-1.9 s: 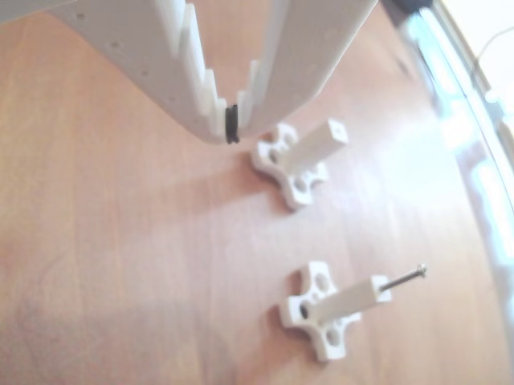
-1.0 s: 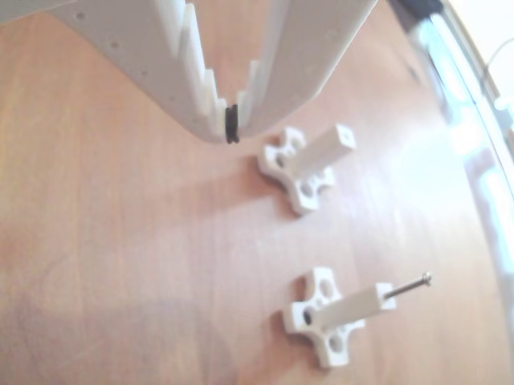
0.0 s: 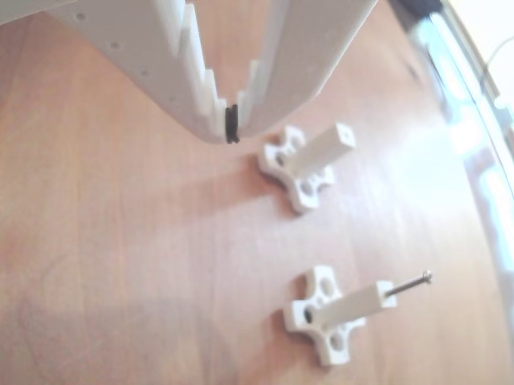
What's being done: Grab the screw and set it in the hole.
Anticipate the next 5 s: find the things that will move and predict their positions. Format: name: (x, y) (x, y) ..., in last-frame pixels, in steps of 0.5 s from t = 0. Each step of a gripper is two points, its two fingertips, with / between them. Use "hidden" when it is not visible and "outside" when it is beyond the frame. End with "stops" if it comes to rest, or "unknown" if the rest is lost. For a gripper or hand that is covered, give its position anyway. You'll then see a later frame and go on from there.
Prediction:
silver screw: (409, 285) (410, 272) (390, 256) (348, 235) (320, 208) (314, 181) (307, 171) (293, 168) (278, 162) (286, 146) (279, 139)
white gripper: (230, 142)/(237, 141) (230, 143)/(237, 142) (230, 144)/(243, 144) (230, 146)/(255, 146) (230, 146)/(289, 148) (230, 145)/(329, 147) (230, 144)/(331, 147) (230, 145)/(331, 148) (230, 147)/(330, 149) (230, 145)/(317, 148) (230, 145)/(315, 148)

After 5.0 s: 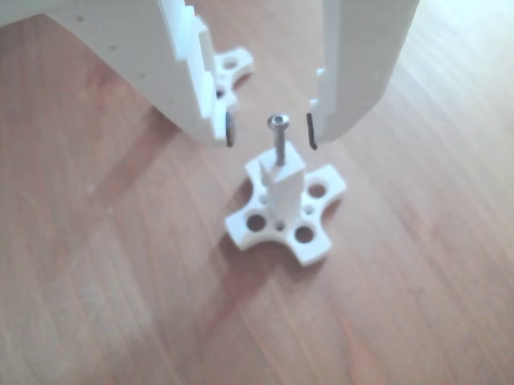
silver screw: (279, 140) (274, 136) (269, 133) (265, 131) (260, 131) (241, 125) (243, 115) (241, 123) (240, 127) (239, 123) (238, 120)
white gripper: (230, 145)/(315, 148) (230, 145)/(312, 148) (230, 145)/(310, 148) (230, 145)/(305, 148) (230, 145)/(290, 148) (230, 145)/(281, 147) (230, 144)/(270, 146) (230, 145)/(266, 147) (230, 145)/(259, 146) (230, 145)/(252, 146) (230, 146)/(248, 146)

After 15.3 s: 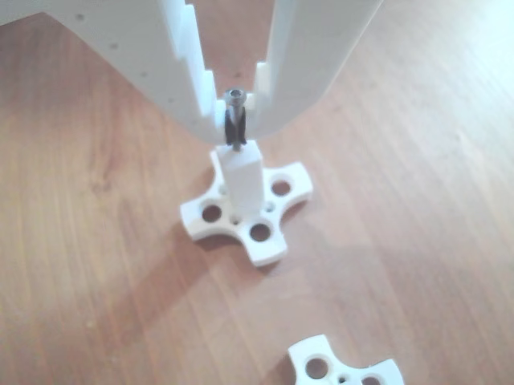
silver screw: (236, 119) (236, 118) (236, 117) (236, 117) (239, 118) (249, 118) (260, 116) (283, 103) (296, 129) (321, 146) (359, 134)
white gripper: (230, 144)/(245, 144) (230, 144)/(245, 144) (230, 144)/(245, 144) (230, 144)/(245, 144) (230, 143)/(249, 144) (230, 143)/(262, 144) (230, 144)/(288, 145) (230, 144)/(344, 144) (230, 144)/(410, 138) (230, 144)/(424, 136) (230, 143)/(375, 139)

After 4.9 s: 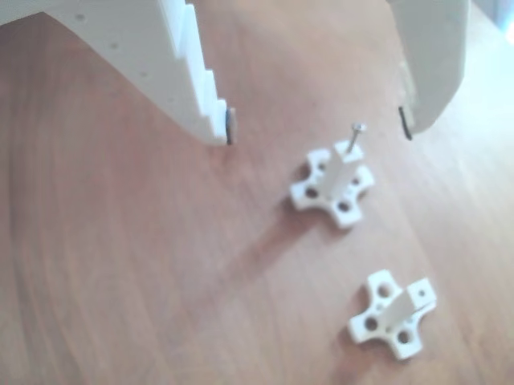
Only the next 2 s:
silver screw: (354, 139) (379, 117) (372, 111) (365, 105) (361, 102)
white gripper: (230, 144)/(410, 139) (230, 143)/(237, 142) stops

